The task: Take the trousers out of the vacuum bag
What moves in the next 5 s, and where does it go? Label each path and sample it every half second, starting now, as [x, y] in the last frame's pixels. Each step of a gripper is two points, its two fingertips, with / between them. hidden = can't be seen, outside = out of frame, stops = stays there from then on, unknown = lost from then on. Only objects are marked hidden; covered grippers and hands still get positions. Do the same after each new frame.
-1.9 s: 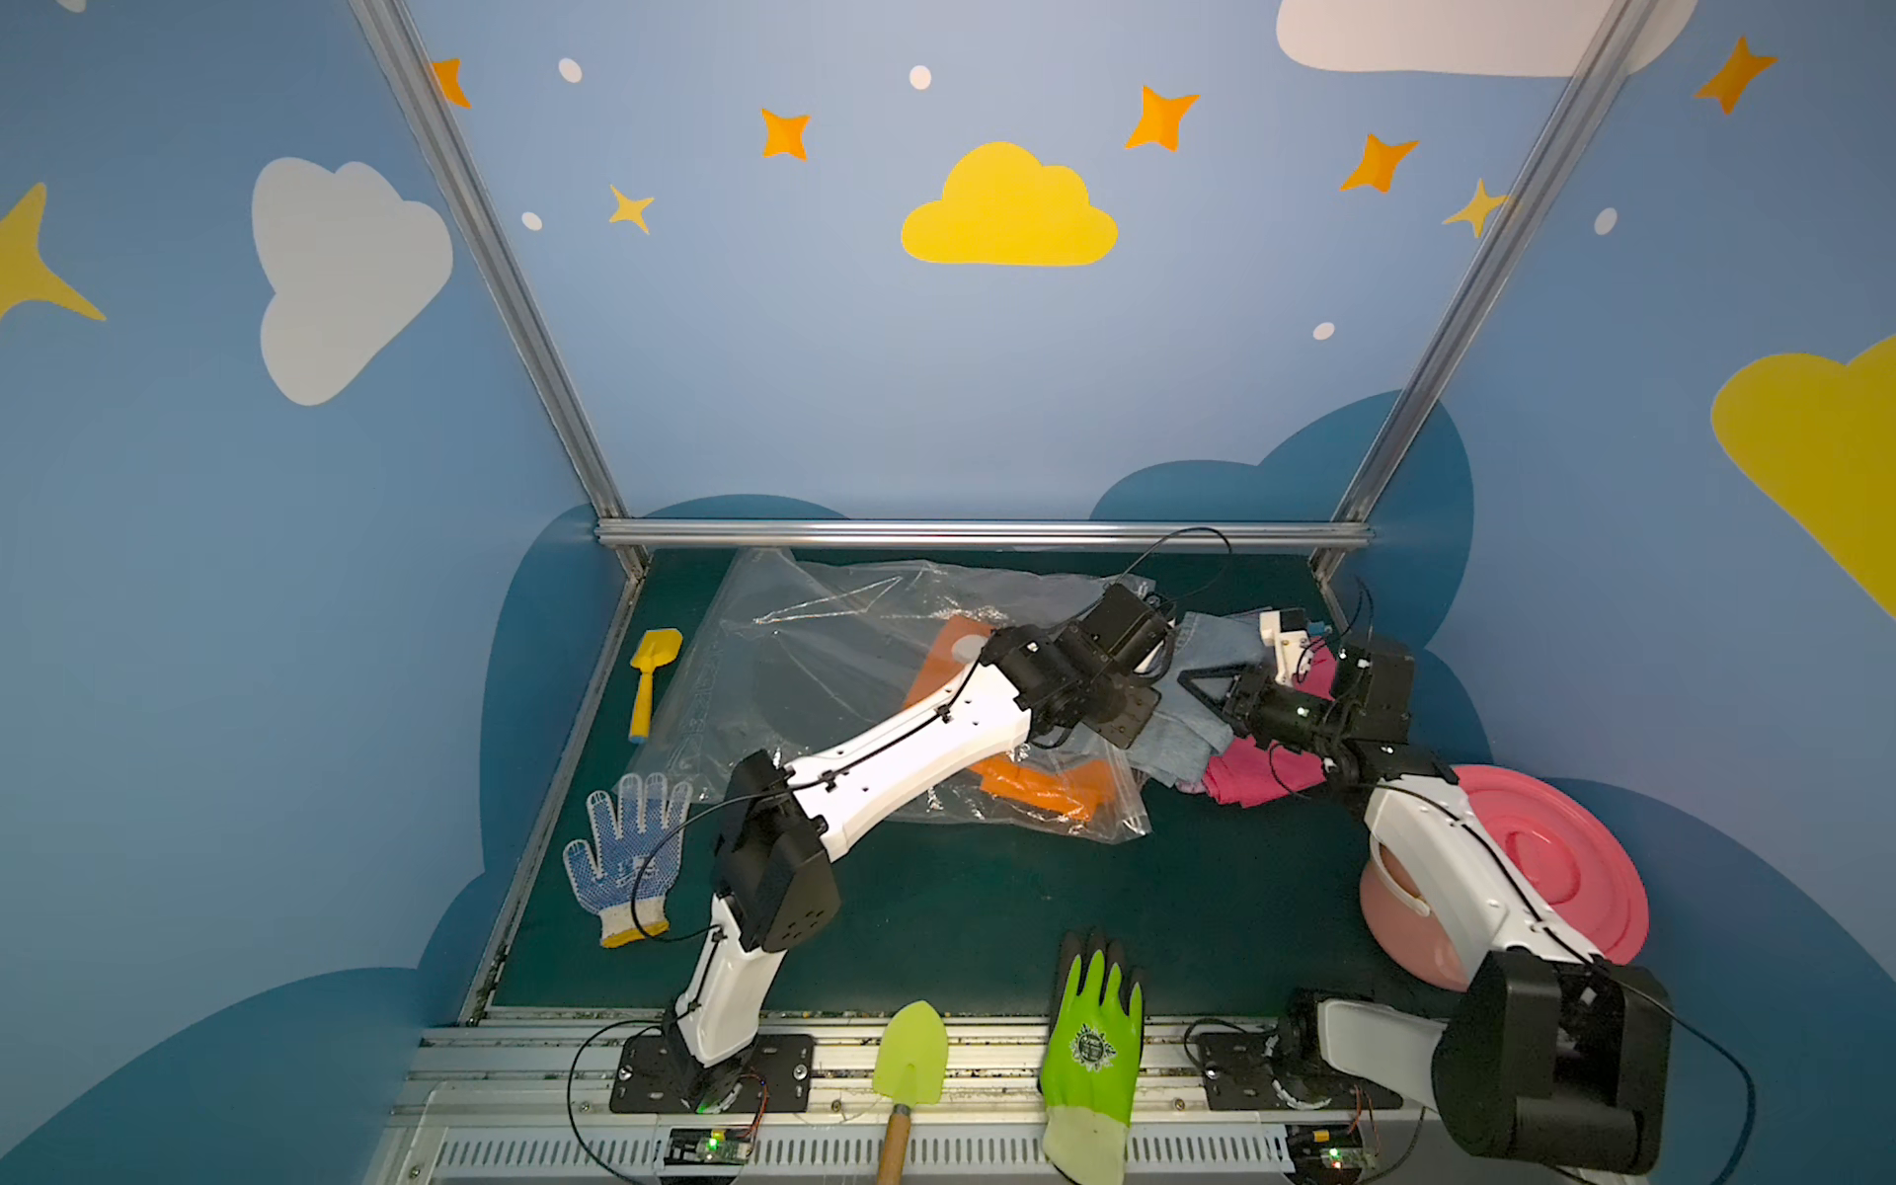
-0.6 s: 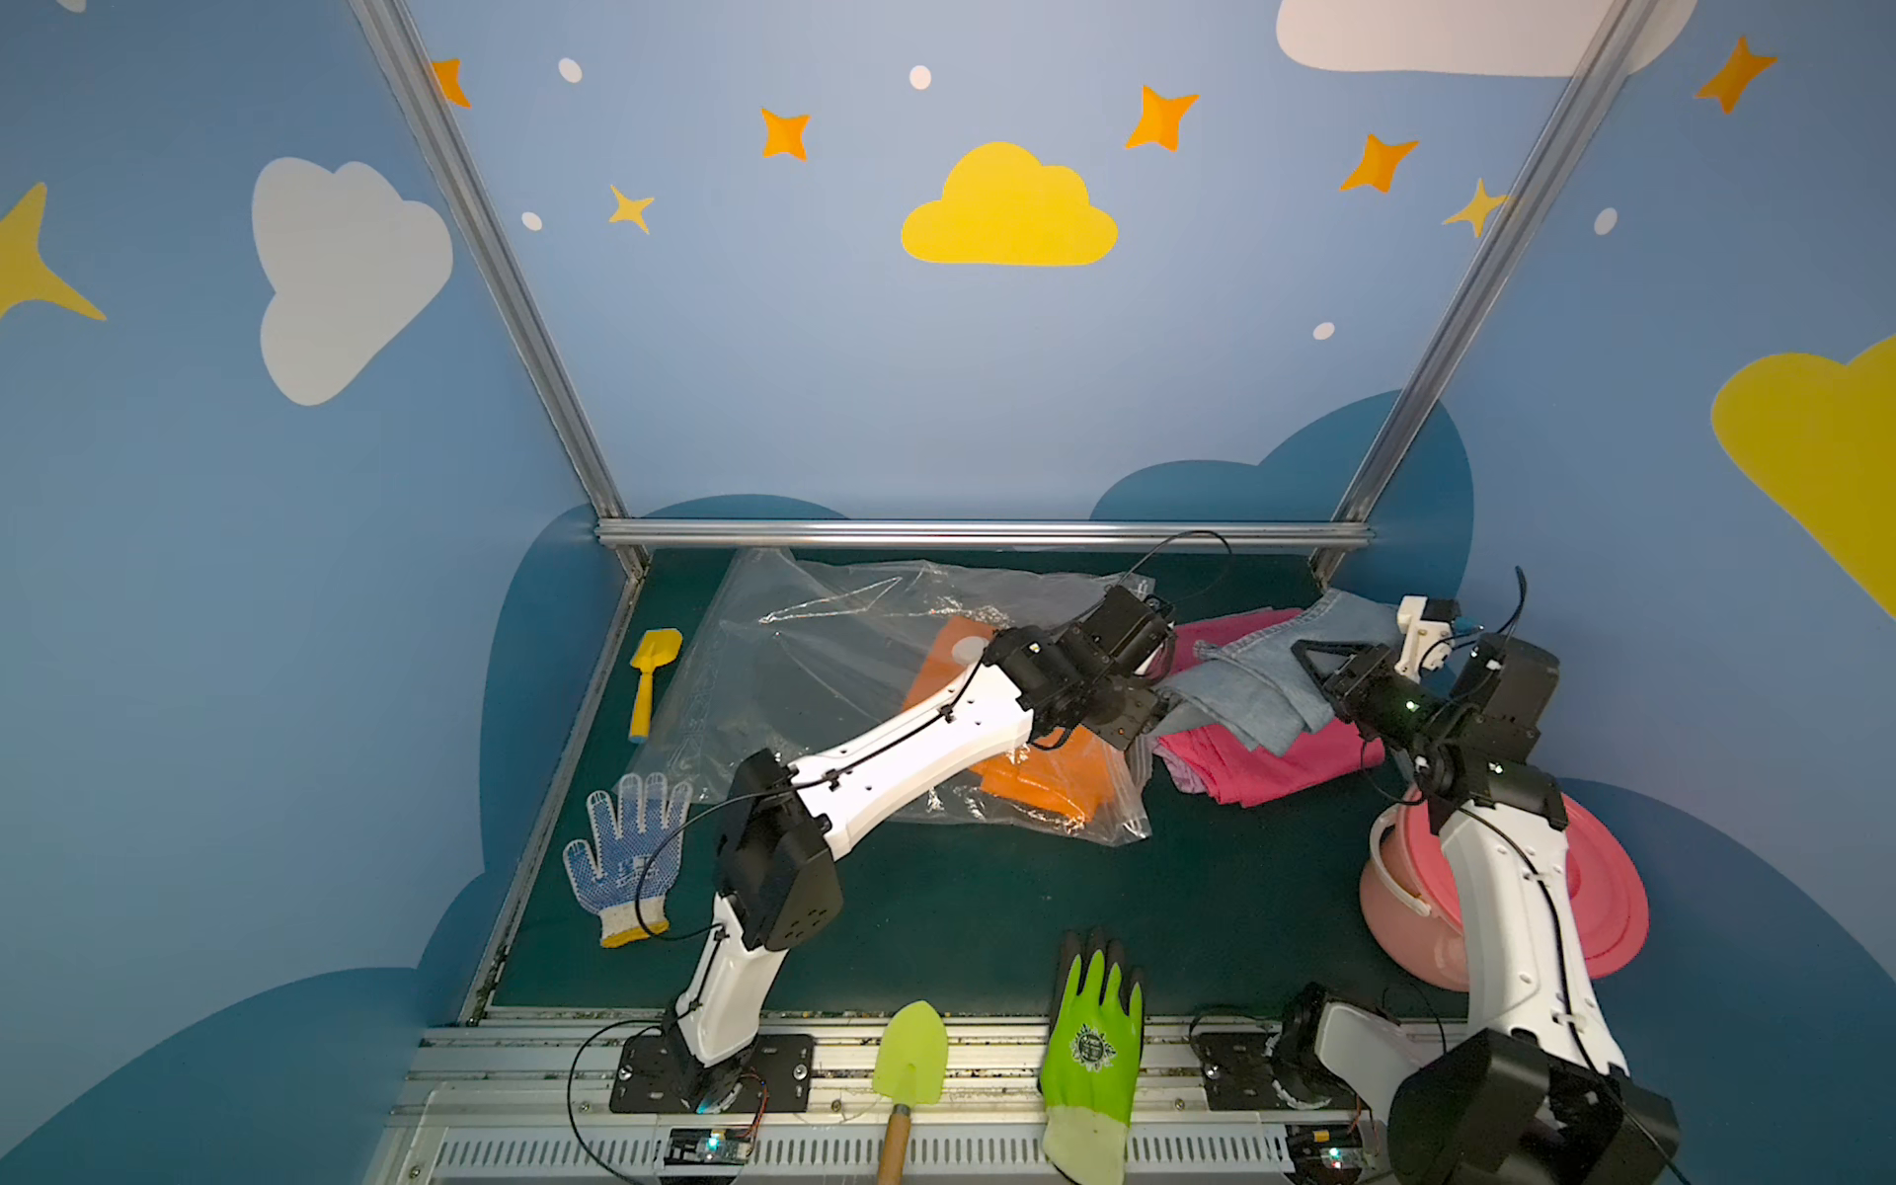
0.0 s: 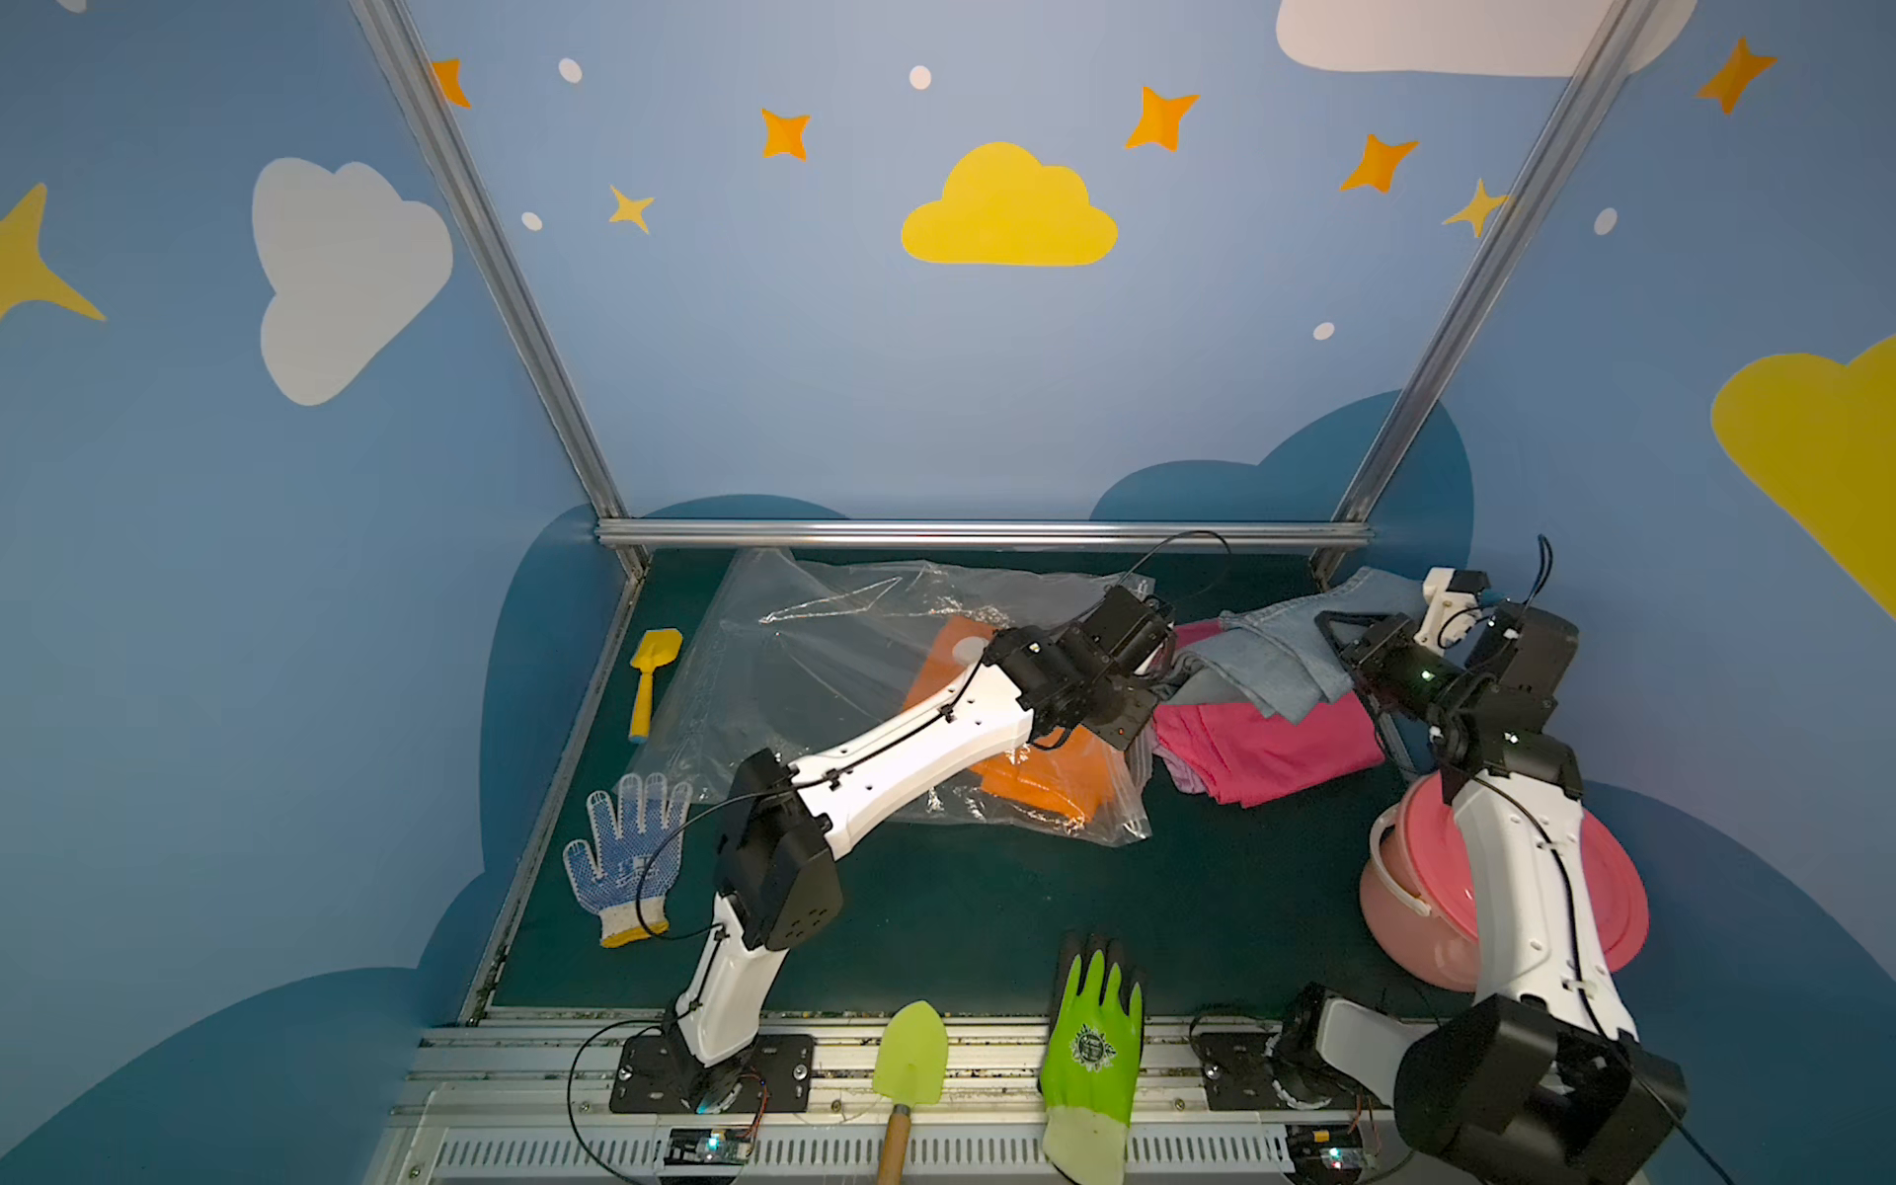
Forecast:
blue denim trousers: [1286, 643] [1298, 607] [1286, 592] [1268, 563] [1265, 565] [1262, 567] [1259, 569] [1259, 588] [1261, 617] [1264, 649] [1267, 670]
robot's right gripper: [1322, 616]/[1326, 623] [1337, 572]/[1341, 579] [1322, 553]/[1328, 560] [1287, 530]/[1294, 534] [1279, 545]/[1288, 549] [1274, 545]/[1283, 549] [1277, 529]/[1286, 533] [1257, 551]/[1265, 555] [1260, 592]/[1268, 597] [1261, 635]/[1269, 640] [1266, 675]/[1274, 680]

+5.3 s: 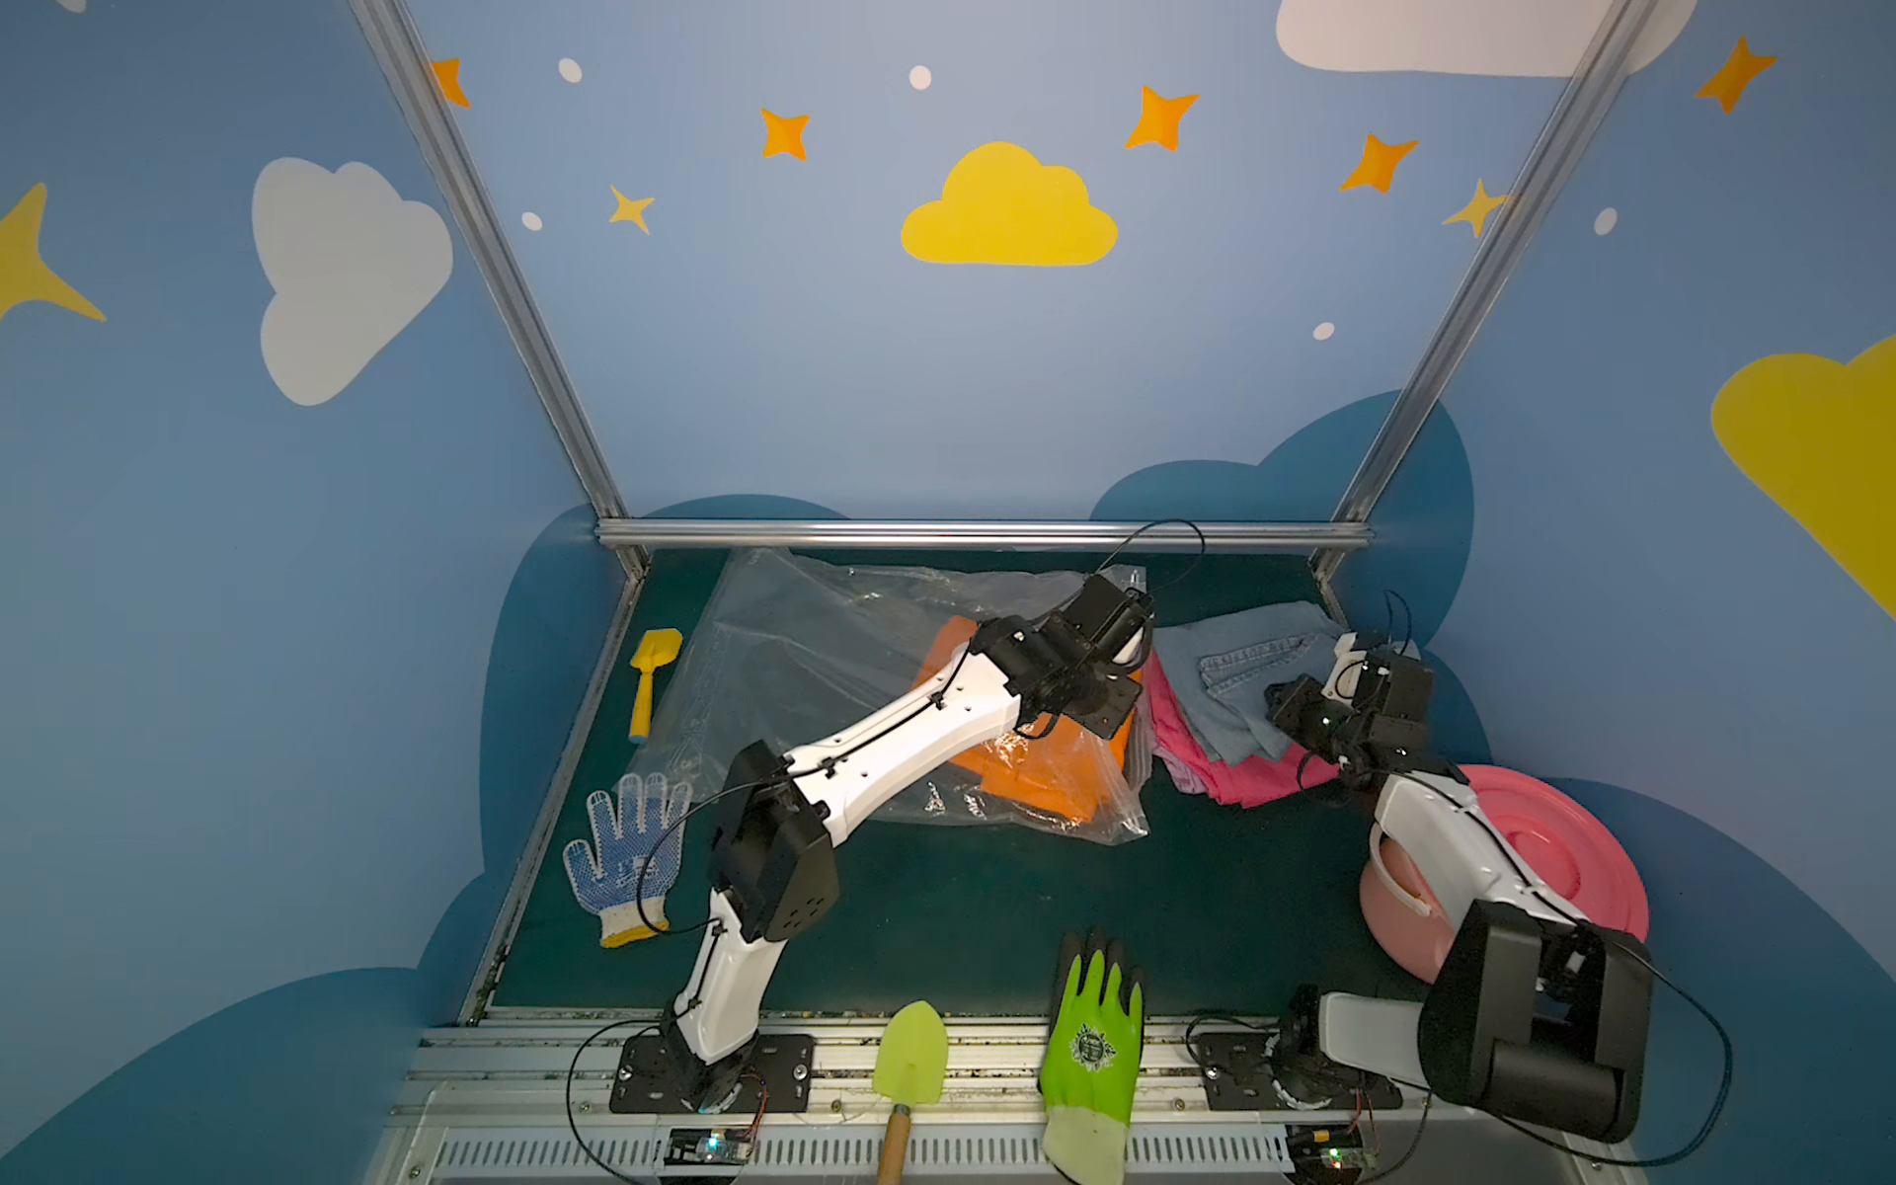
robot's right gripper: [1266, 691]/[1274, 697] [1255, 711]/[1263, 720] [1227, 731]/[1254, 769] [1244, 715]/[1279, 768] [1267, 698]/[1305, 753] [1255, 689]/[1290, 739] [1216, 715]/[1243, 753] [1143, 693]/[1172, 719] [1095, 706]/[1127, 730] [1087, 715]/[1121, 738] [1085, 728]/[1121, 750]

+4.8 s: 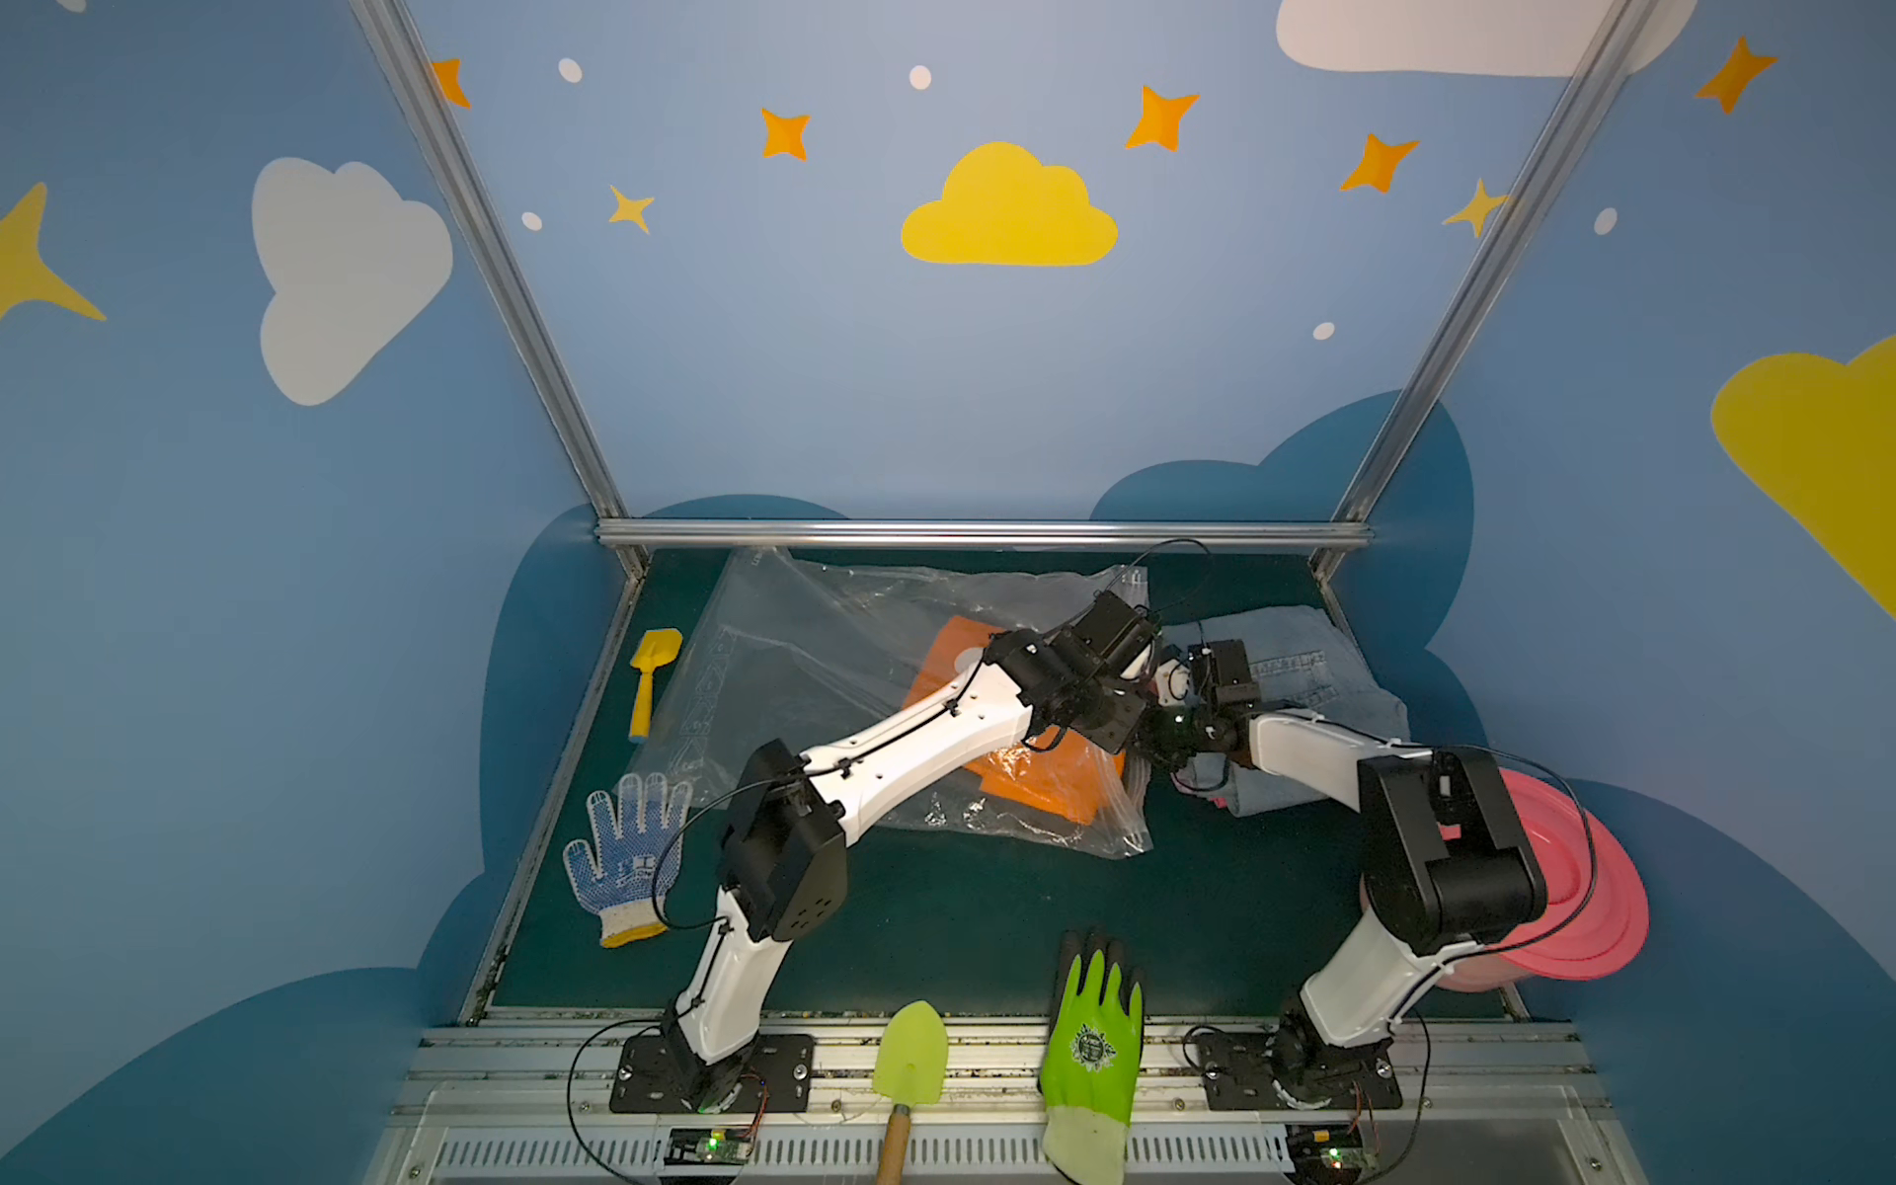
orange trousers: [1022, 723] [1019, 720] [1010, 717] [1004, 714] [1001, 714] [991, 711] [984, 709] [986, 708] [999, 706] [1012, 705] [1066, 705]
robot's right gripper: [1086, 722]/[1121, 745] [1080, 738]/[1117, 760] [1085, 742]/[1100, 752] [1087, 730]/[1089, 732] [1069, 725]/[1093, 746] [1066, 730]/[1069, 732] [1050, 717]/[1069, 732] [1046, 725]/[1052, 730] [1049, 720]/[1055, 726] [1077, 702]/[1083, 707] [1103, 697]/[1108, 702]

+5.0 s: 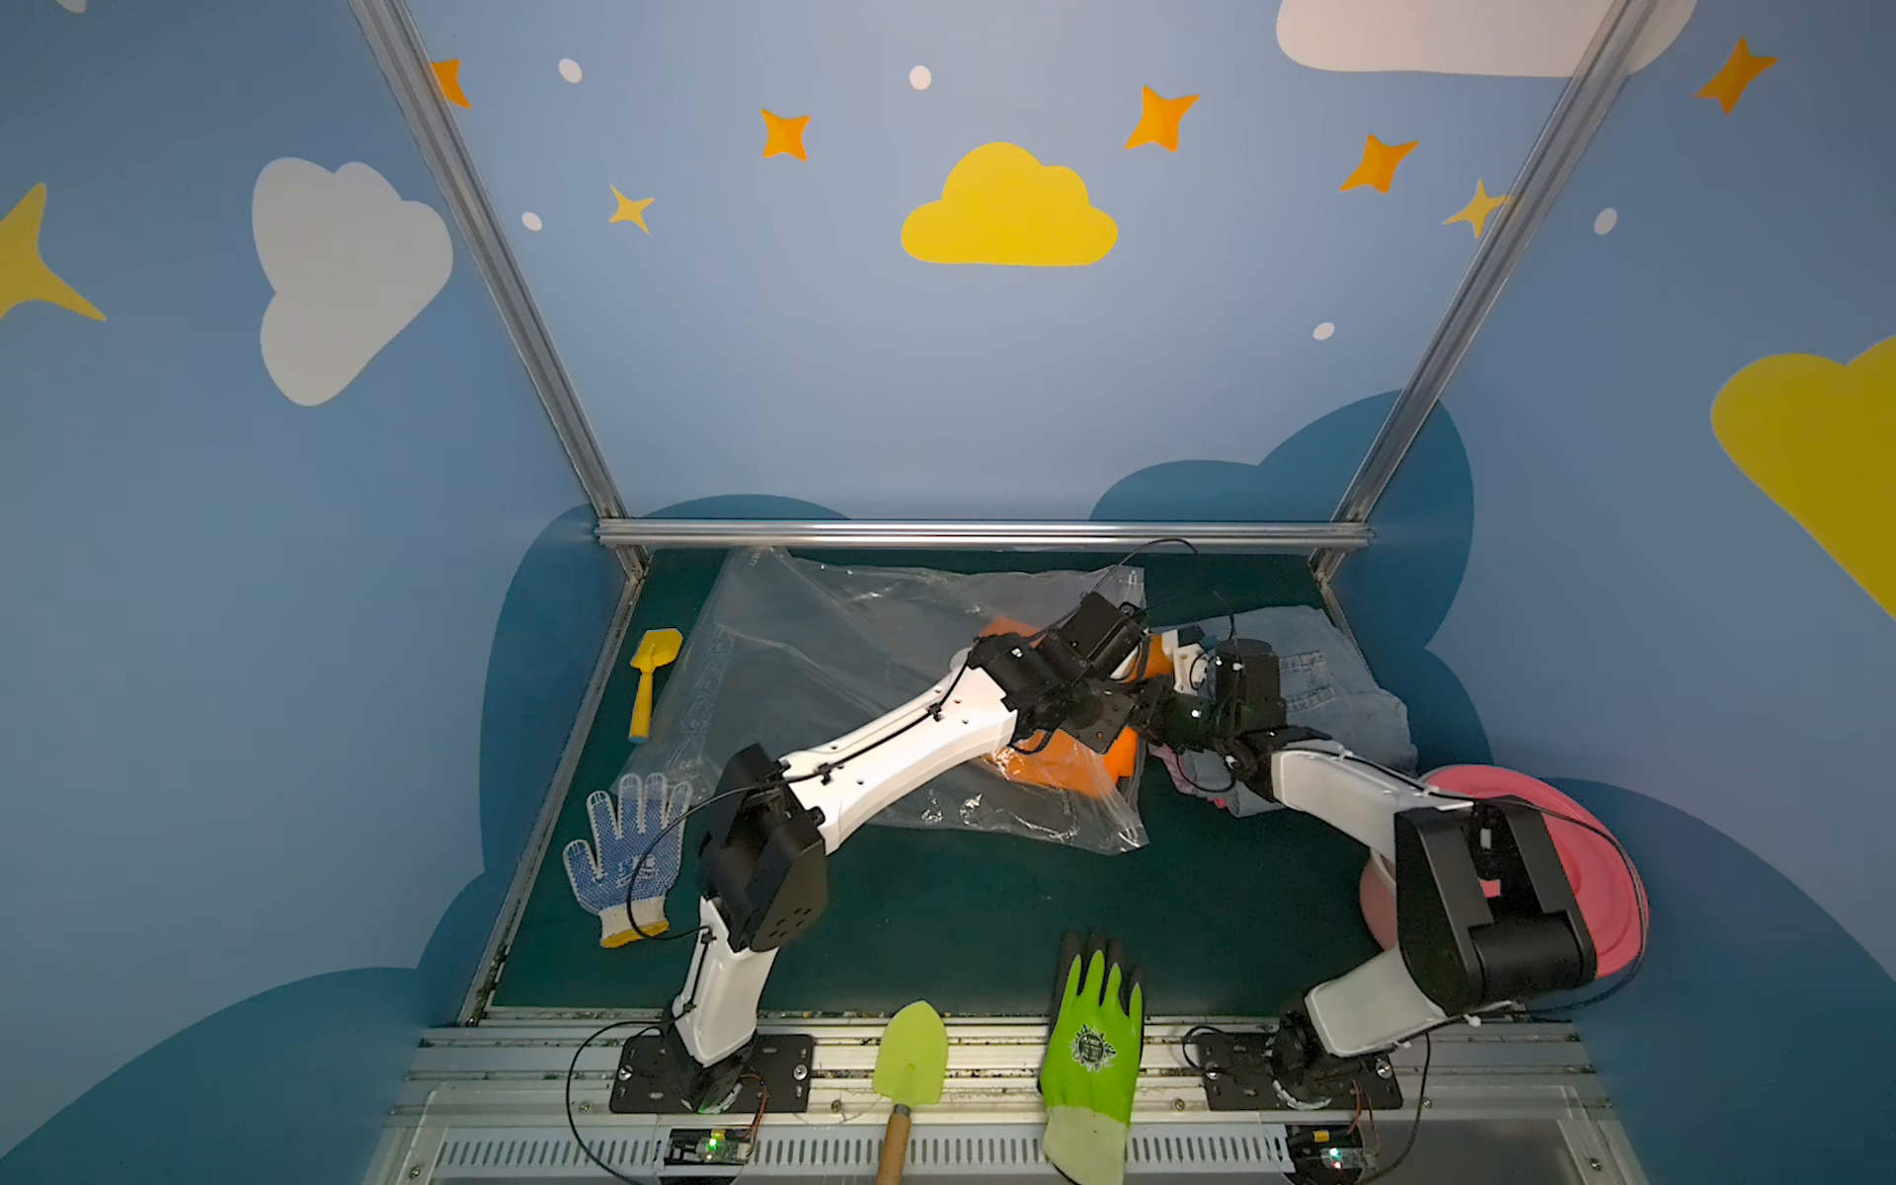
orange trousers: [1066, 705] [1111, 708] [1149, 708] [1189, 691] [1224, 650] [1260, 629] [1287, 620] [1286, 600] [1286, 574] [1282, 556] [1271, 584]
robot's right gripper: [1103, 697]/[1108, 702] [1138, 689]/[1143, 694] [1172, 686]/[1178, 691] [1211, 669]/[1217, 674] [1242, 623]/[1249, 628] [1294, 588]/[1302, 594] [1329, 581]/[1338, 588] [1329, 546]/[1338, 553] [1331, 510]/[1340, 516] [1320, 507]/[1329, 513] [1301, 545]/[1309, 550]

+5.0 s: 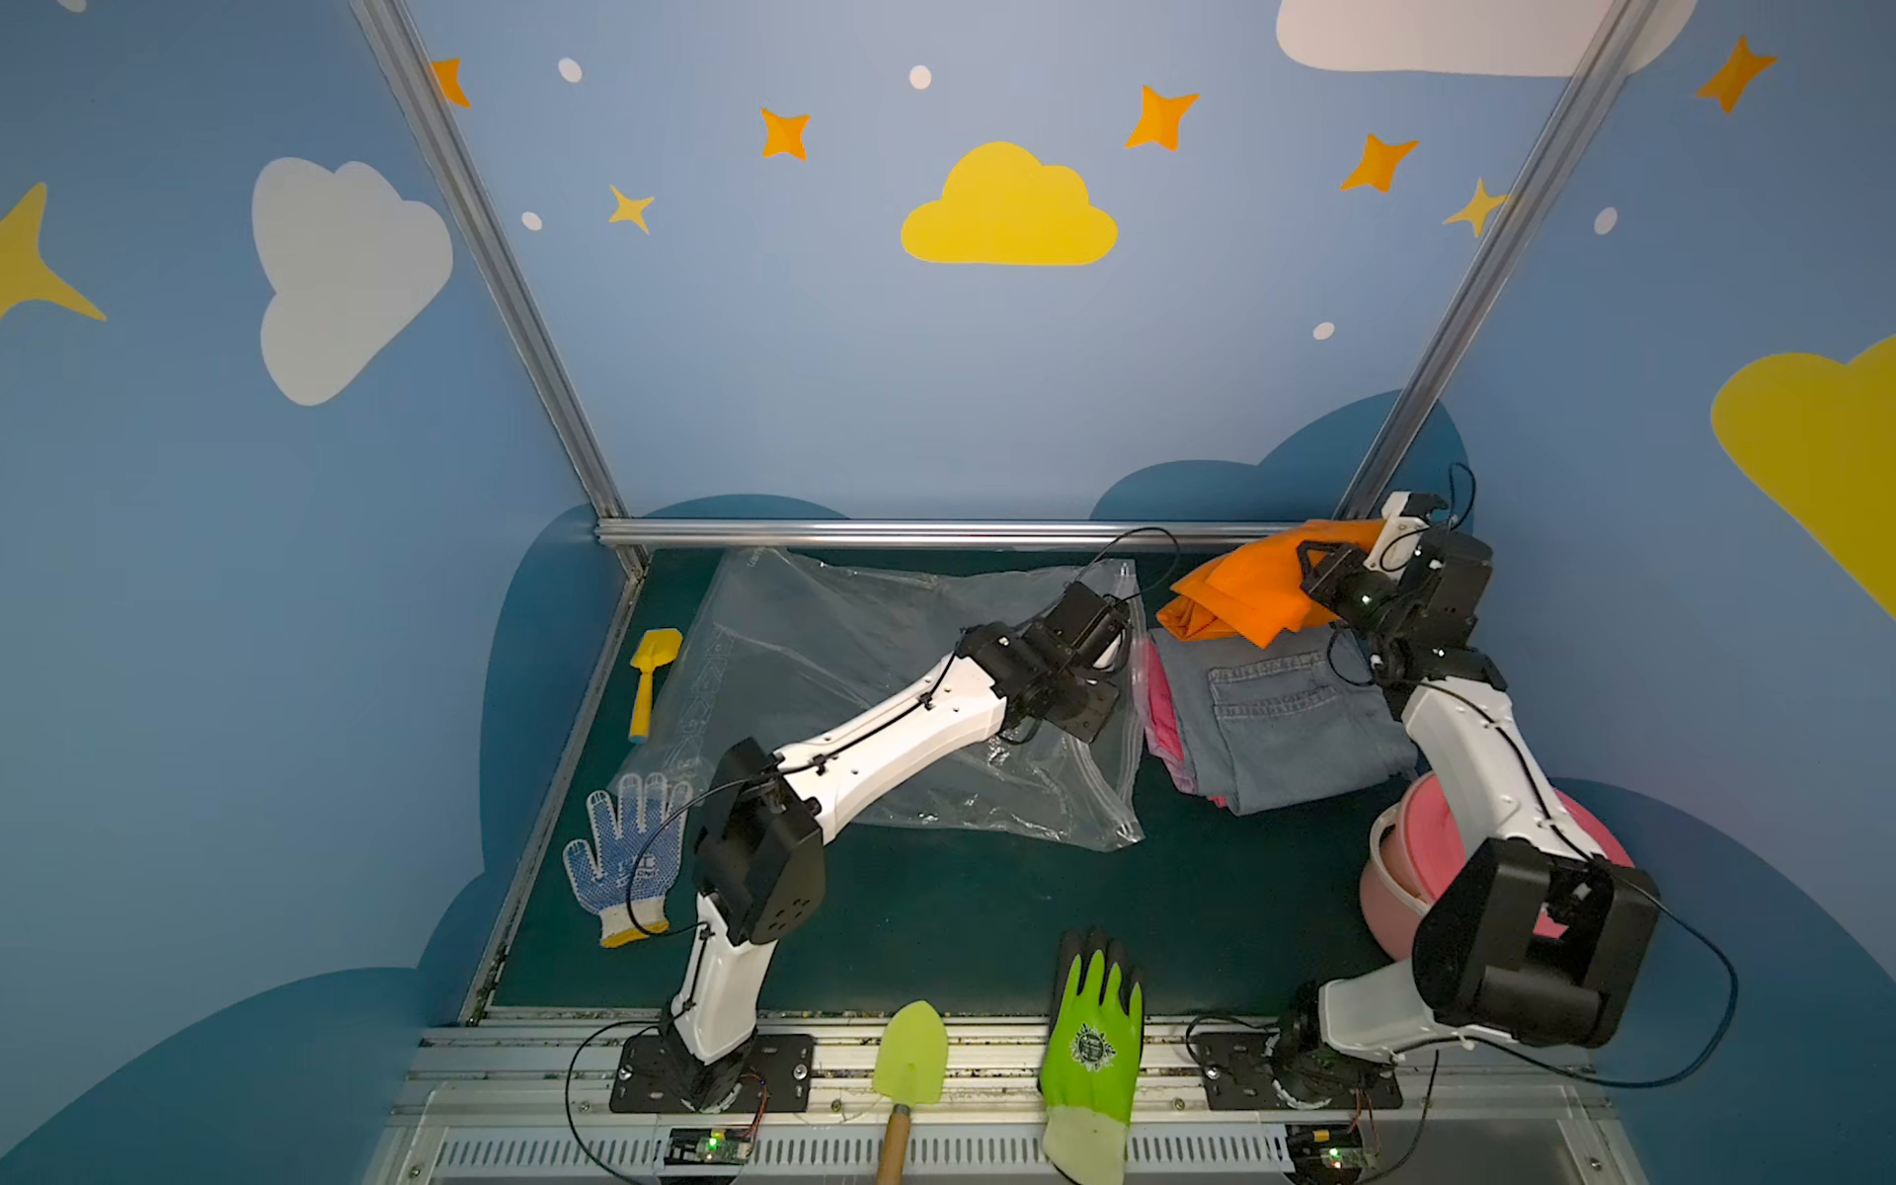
orange trousers: [1271, 584] [1271, 616] [1268, 652] [1268, 668] [1268, 680] [1271, 686] stops
robot's left gripper: [1085, 703]/[1087, 704] [1087, 704]/[1089, 704] [1088, 704]/[1089, 705] [1088, 704]/[1090, 705] [1088, 704]/[1089, 705] [1089, 703]/[1091, 704] [1091, 703]/[1093, 704] [1094, 703]/[1095, 704] [1098, 707]/[1100, 708] [1100, 709]/[1101, 710] [1102, 707]/[1146, 730]
robot's right gripper: [1301, 545]/[1309, 550] [1303, 586]/[1311, 593] [1301, 639]/[1309, 647] [1301, 675]/[1309, 683] [1295, 709]/[1303, 718] [1279, 735]/[1291, 749] [1263, 736]/[1291, 774] [1269, 718]/[1304, 769] [1275, 707]/[1309, 757] [1286, 694]/[1319, 737] [1248, 714]/[1277, 760]

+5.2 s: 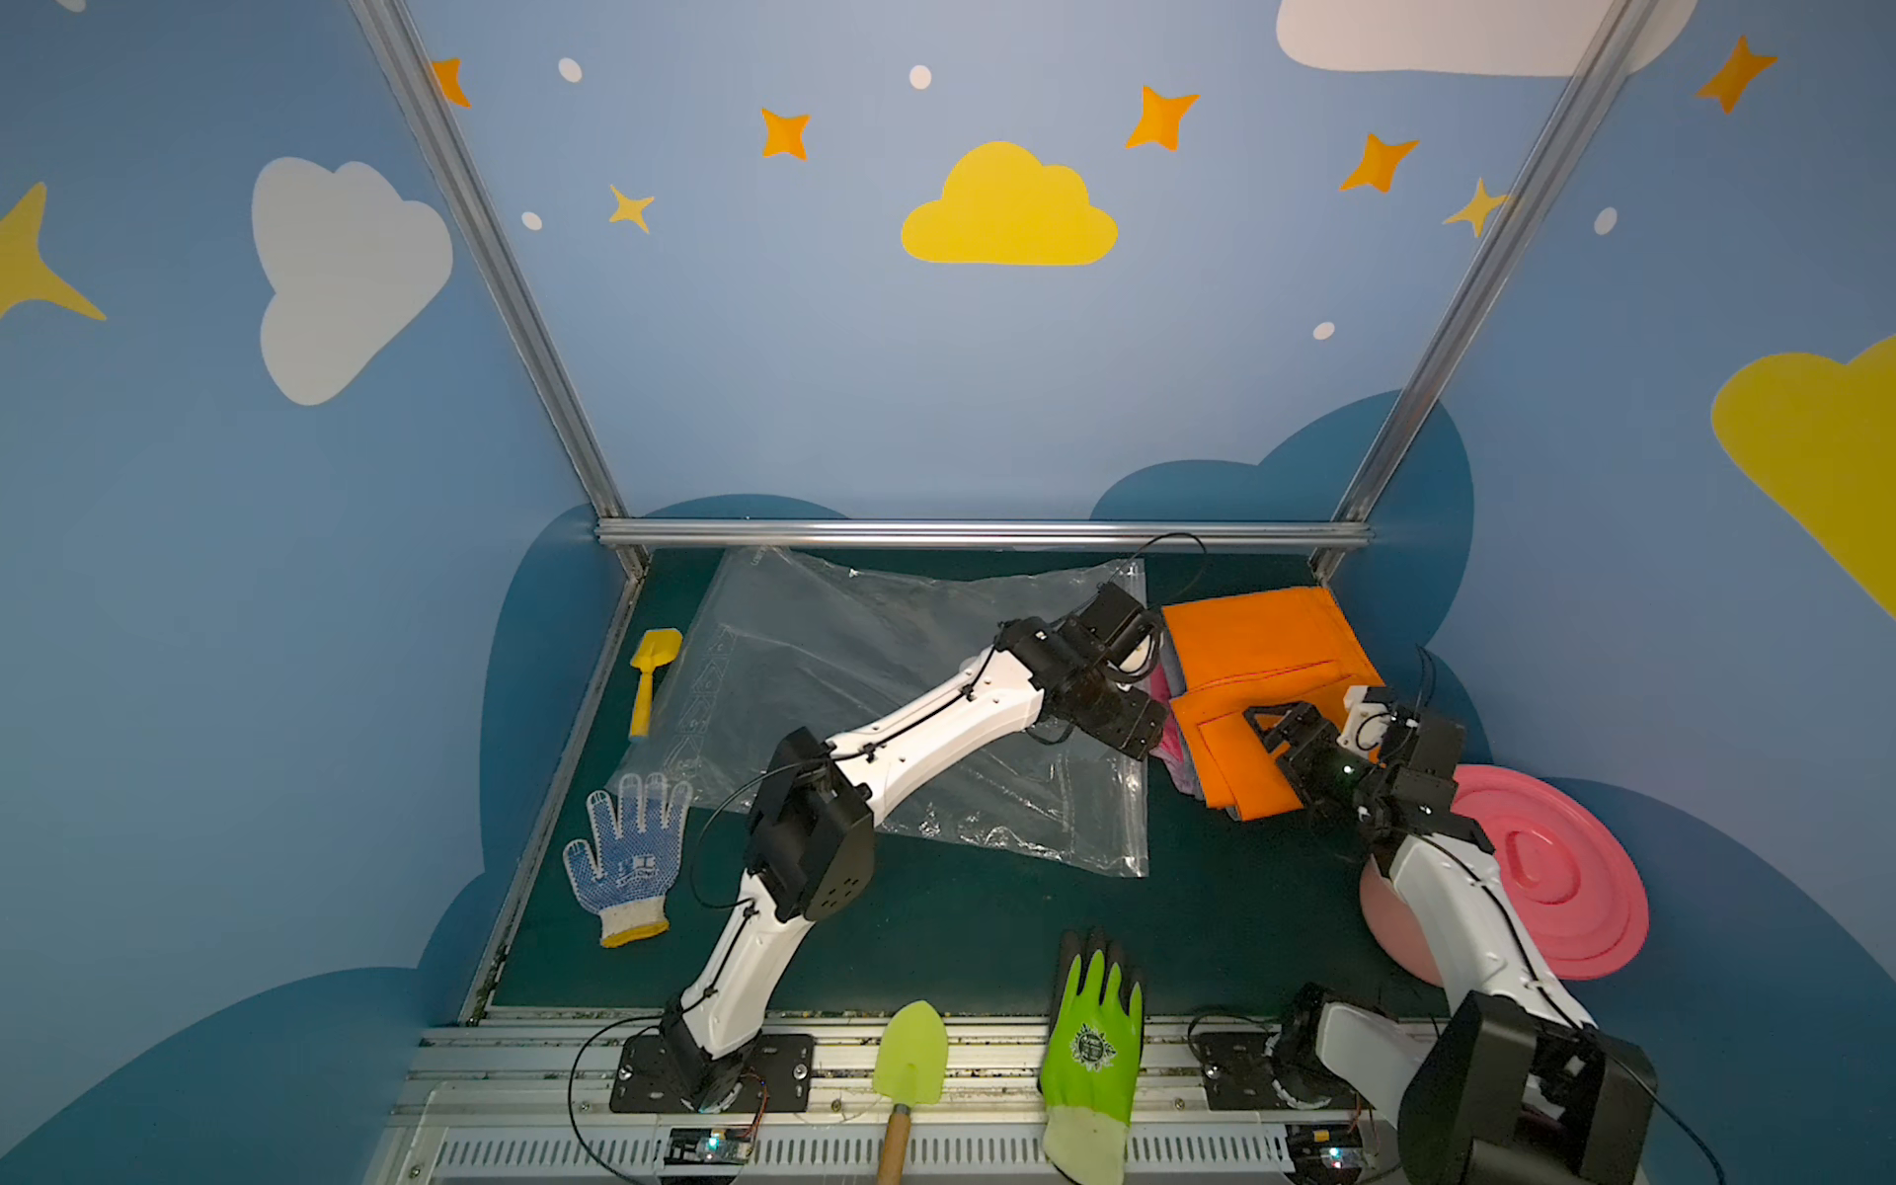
blue denim trousers: [1280, 711] [1280, 710] [1281, 706] [1282, 702] [1287, 690] [1298, 660] stops
orange trousers: [1277, 696] [1278, 695] [1283, 691] [1288, 687] [1295, 676] [1304, 648] stops
pink trousers: [1259, 708] [1260, 707] [1262, 703] [1264, 699] [1267, 687] [1275, 657] stops
robot's left gripper: [1097, 710]/[1155, 739] [1049, 654]/[1114, 672] [1029, 654]/[1093, 666] [1026, 653]/[1089, 664] [1023, 652]/[1086, 662] [1023, 659]/[1085, 668] [998, 661]/[1058, 667] [911, 661]/[972, 654] [850, 727]/[908, 707] [843, 761]/[899, 740] [843, 774]/[899, 752]
robot's right gripper: [1247, 712]/[1276, 757] [1230, 716]/[1268, 761] [1228, 778]/[1268, 833] [1231, 779]/[1269, 835] [1233, 748]/[1266, 795] [1233, 705]/[1267, 747] [1226, 656]/[1263, 698] [1114, 609]/[1155, 624] [1042, 710]/[1080, 728] [1063, 710]/[1104, 727] [1056, 611]/[1098, 626]

